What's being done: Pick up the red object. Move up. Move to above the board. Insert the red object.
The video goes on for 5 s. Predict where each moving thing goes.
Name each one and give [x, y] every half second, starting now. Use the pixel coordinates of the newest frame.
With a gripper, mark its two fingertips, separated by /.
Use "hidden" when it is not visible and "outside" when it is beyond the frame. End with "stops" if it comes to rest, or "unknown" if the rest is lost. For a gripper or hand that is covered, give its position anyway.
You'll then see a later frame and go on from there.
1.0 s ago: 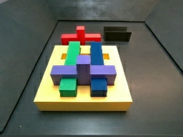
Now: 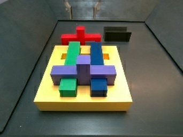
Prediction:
red three-pronged block: [81, 38] [81, 38] [81, 38] [81, 38] [81, 38] [81, 38] [79, 38] [77, 35] [76, 23] [75, 12] [76, 3]
robot gripper: [71, 19]/[94, 19] [70, 24]/[92, 24] [69, 29]/[91, 29] [67, 34]/[89, 34] [68, 35]/[90, 35] [68, 33]/[90, 33] [74, 32]/[84, 33] [72, 32]/[82, 32] outside outside outside

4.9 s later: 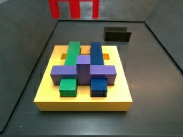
red three-pronged block: [74, 3] [81, 1] [86, 0] [86, 5] [87, 21] [87, 31] [87, 33] [87, 34] [86, 39] [85, 42] [85, 43]
robot gripper: outside outside outside outside outside [80, 23]/[95, 24] [80, 24]/[95, 25] [80, 26]/[94, 27] [79, 31]/[93, 32] [79, 34]/[93, 35] [79, 34]/[93, 36]

